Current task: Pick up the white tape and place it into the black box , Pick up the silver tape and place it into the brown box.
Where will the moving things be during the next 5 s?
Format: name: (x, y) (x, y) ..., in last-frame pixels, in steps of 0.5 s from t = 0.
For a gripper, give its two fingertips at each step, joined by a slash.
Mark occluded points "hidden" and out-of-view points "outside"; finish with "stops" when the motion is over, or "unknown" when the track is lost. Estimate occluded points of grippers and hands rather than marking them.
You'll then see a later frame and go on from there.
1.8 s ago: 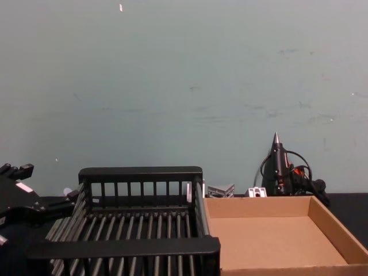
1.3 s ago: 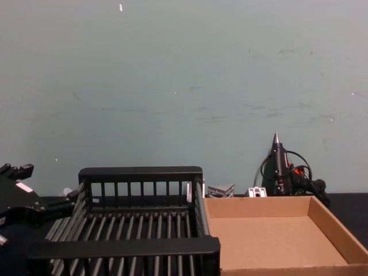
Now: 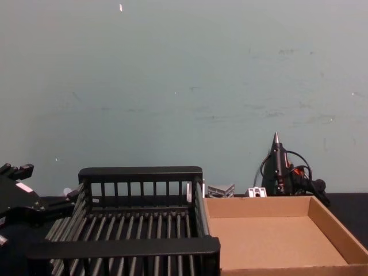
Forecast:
silver tape roll: hidden hidden (358, 275) (334, 226) (307, 208) (281, 219) (276, 226) (277, 234) (278, 239) stops
right gripper: outside outside outside (332, 183)/(340, 178) (315, 191)/(323, 186) (287, 204)/(294, 200) (281, 211)/(289, 207) (276, 214)/(292, 206) (270, 216)/(298, 204) (266, 217)/(303, 202) (271, 200)/(306, 184)

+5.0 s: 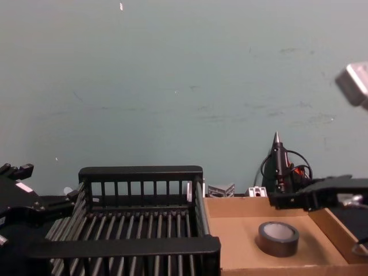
right gripper: (271, 200)/(306, 184) (286, 224)/(321, 198) (292, 263)/(324, 226) outside outside outside outside outside outside outside outside

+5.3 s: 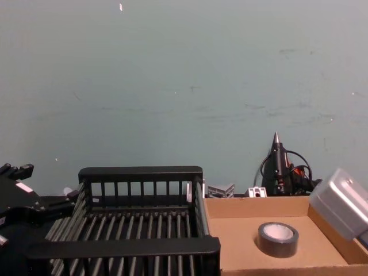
white tape roll: hidden hidden hidden hidden (217, 176) (193, 182) (162, 189) (140, 199) (147, 219) (152, 232) (152, 232)
right gripper: outside outside outside outside (229, 154)/(236, 148) (205, 162)/(212, 156) (175, 171)/(181, 166) (150, 179)/(158, 174) (144, 182)/(162, 171) (138, 186)/(167, 168) (136, 182)/(173, 162)

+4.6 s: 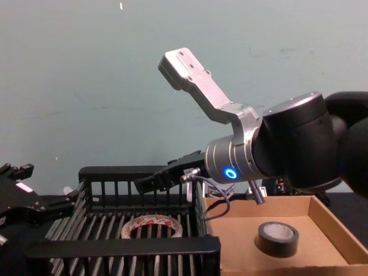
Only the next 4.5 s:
right gripper: (136, 186)/(169, 167) (138, 177)/(175, 158) (169, 152)/(207, 135) (226, 148)/(267, 131) (257, 177)/(300, 159) (258, 194)/(301, 176) stops

